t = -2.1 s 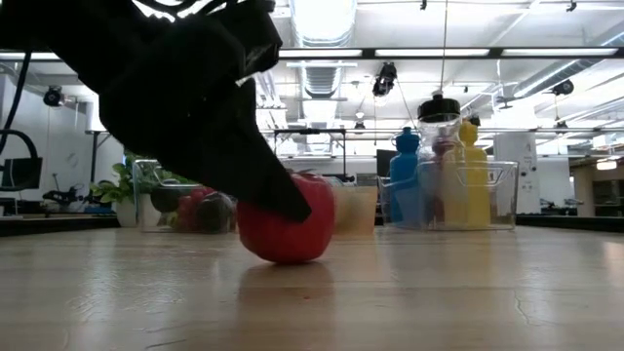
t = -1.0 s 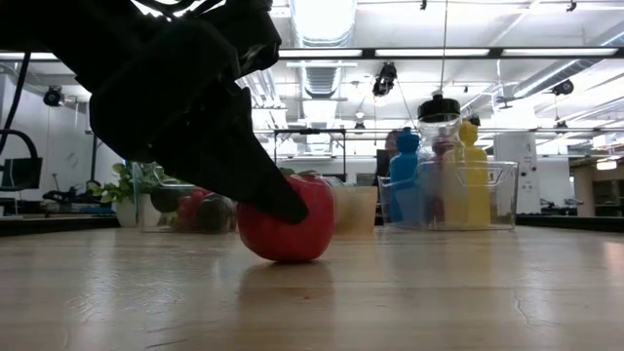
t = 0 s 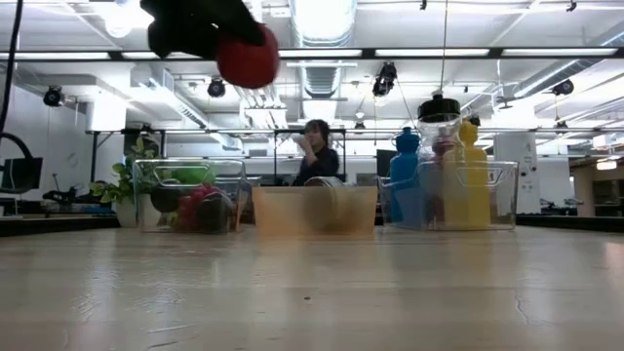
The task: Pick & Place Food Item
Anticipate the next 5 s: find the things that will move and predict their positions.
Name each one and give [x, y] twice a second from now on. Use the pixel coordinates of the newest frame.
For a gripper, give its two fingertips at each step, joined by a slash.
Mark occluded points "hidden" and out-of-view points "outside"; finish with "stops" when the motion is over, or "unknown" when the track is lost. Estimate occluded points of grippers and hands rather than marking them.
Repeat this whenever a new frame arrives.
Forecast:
red toy tomato: [248, 56] [229, 98] [211, 141] [205, 162] [207, 168] stops
robot's left gripper: [247, 64]/[260, 44] [223, 104]/[242, 98] [198, 154]/[218, 154] [194, 156]/[225, 155] [197, 132]/[226, 128] [198, 84]/[208, 74] [198, 29]/[199, 28] outside [163, 7]/[163, 6] [147, 19]/[146, 18] [126, 6]/[125, 6]

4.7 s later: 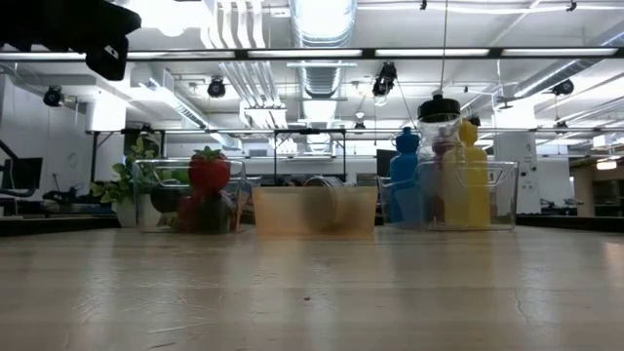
robot's left gripper: [141, 21]/[140, 20] [120, 2]/[120, 2] [109, 7]/[109, 6] [112, 24]/[111, 23] [114, 47]/[114, 47] [115, 49]/[114, 48] [115, 51]/[114, 50] stops
robot's right gripper: outside outside outside outside outside outside outside outside outside/[583, 10] outside/[583, 20] outside/[583, 20]

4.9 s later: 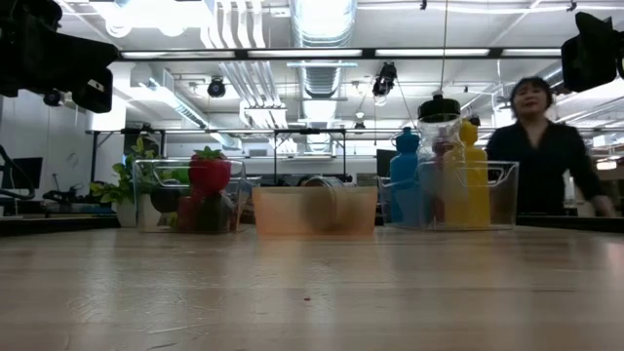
robot's right gripper: outside/[583, 19] outside/[580, 30] [622, 10]/[611, 16] [618, 12]/[618, 13] stops

